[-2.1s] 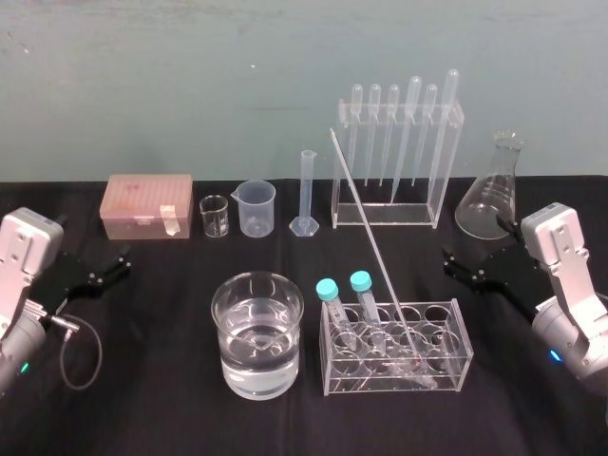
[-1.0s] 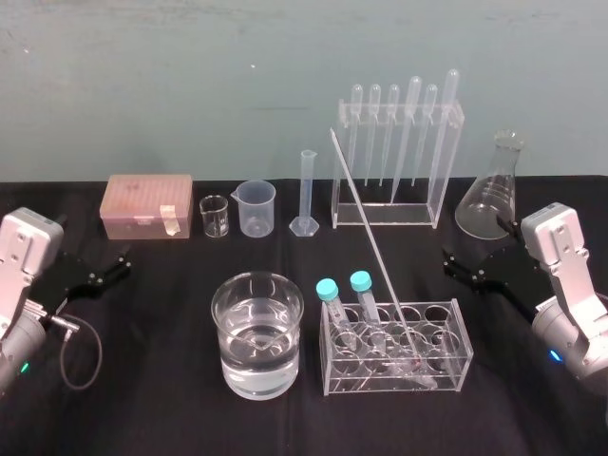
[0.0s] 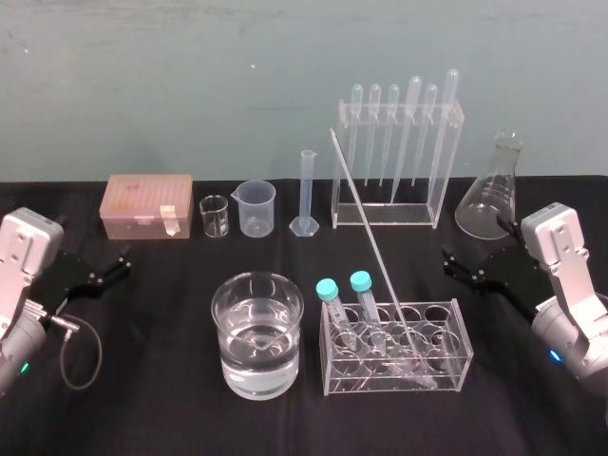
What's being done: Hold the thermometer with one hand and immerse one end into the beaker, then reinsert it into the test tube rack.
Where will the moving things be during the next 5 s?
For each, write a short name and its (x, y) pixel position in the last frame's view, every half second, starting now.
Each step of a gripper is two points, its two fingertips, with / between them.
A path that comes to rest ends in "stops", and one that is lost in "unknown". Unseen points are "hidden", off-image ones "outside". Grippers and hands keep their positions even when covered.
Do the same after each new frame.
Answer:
glass thermometer: (375, 246) (375, 246) (375, 246) (375, 246) (375, 246) (375, 246) (375, 246) (374, 246) (389, 226) (408, 195) (430, 146)
robot's right gripper: (437, 243)/(487, 216) (437, 225)/(487, 202) (409, 200)/(447, 183) (340, 208)/(374, 184) (310, 205)/(345, 175) (311, 201)/(342, 174) (320, 194)/(336, 181) (330, 190)/(333, 187) (339, 173)/(342, 170) (391, 143)/(394, 141) (413, 79)/(416, 77)

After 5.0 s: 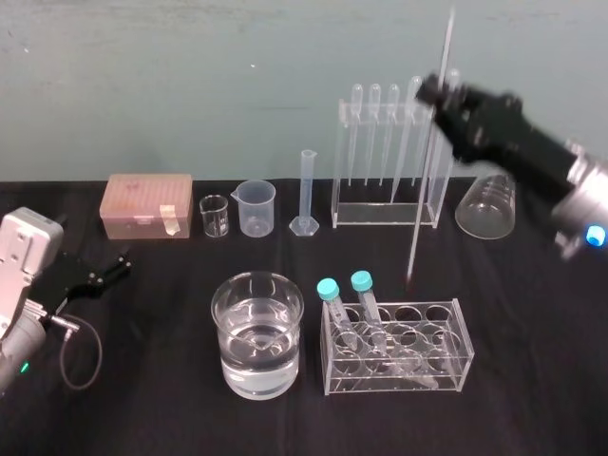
glass thermometer: (430, 146) (407, 40) (266, 106) (224, 173) (228, 227) (236, 253) (242, 255) (243, 255) stops
robot's right gripper: (413, 79)/(416, 77) outside (220, 18)/(222, 15) (183, 123)/(185, 118) (190, 182)/(193, 178) (198, 202)/(200, 198) (204, 202)/(206, 198) (207, 200)/(209, 197) (206, 203)/(208, 199) stops

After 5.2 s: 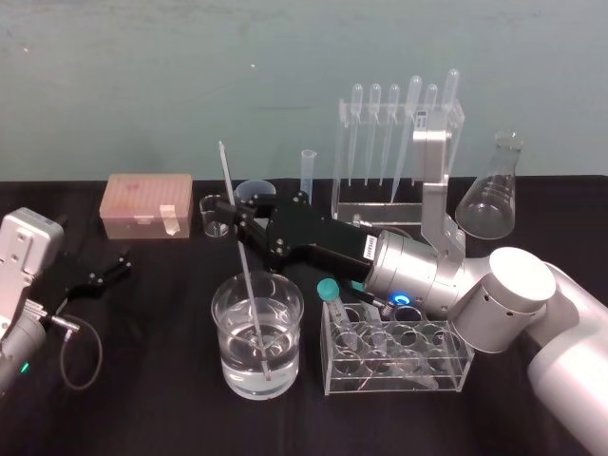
glass thermometer: (244, 260) (244, 260) (244, 261) (244, 263) (244, 260) (244, 258) (244, 256) (244, 257) (246, 241) (286, 105) (402, 111)
robot's right gripper: (207, 207)/(209, 203) (207, 207)/(209, 203) (207, 208)/(210, 204) (207, 210)/(209, 206) (208, 207)/(210, 203) (207, 204)/(209, 200) (209, 202)/(211, 198) (208, 204)/(210, 200) (210, 187)/(212, 183) (262, 12)/(264, 9) (395, 27)/(398, 24)

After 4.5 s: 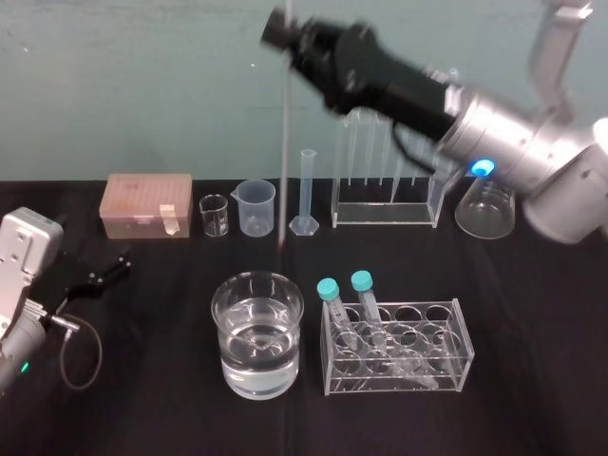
glass thermometer: (286, 105) (402, 111) (441, 153) (432, 181) (419, 195) (409, 217) (405, 230) (399, 239) (385, 243) (379, 245) (376, 245)
robot's right gripper: (262, 12)/(264, 9) (395, 27)/(398, 24) (426, 93)/(429, 91) (417, 121)/(420, 119) (396, 136)/(399, 133) (388, 157)/(391, 154) (380, 178)/(383, 175) (378, 184)/(381, 181) (367, 187)/(384, 172) (359, 194)/(394, 163) (455, 182)/(508, 167)

